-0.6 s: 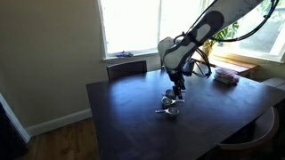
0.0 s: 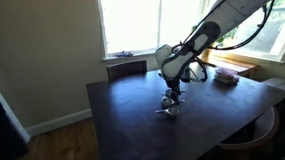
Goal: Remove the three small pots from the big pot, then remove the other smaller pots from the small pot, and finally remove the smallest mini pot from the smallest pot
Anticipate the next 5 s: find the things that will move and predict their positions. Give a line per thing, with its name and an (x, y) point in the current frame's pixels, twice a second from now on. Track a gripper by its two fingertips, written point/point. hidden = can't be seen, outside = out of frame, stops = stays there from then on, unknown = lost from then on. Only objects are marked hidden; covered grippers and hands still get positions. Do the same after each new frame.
steel measuring cup: (169, 102) (168, 102) (168, 101) (168, 101) (166, 101) (166, 99) (166, 97) (174, 92) (180, 90) (180, 95) (180, 99)
gripper: (179, 95)/(178, 104) (177, 99)/(177, 108) (177, 102)/(177, 107) (176, 103)/(176, 104) (173, 102)/(173, 102) (171, 99)/(171, 100) (171, 96)/(171, 97) (179, 91)/(179, 92) (188, 89)/(188, 90) (193, 97)/(193, 98) (189, 102)/(189, 103)

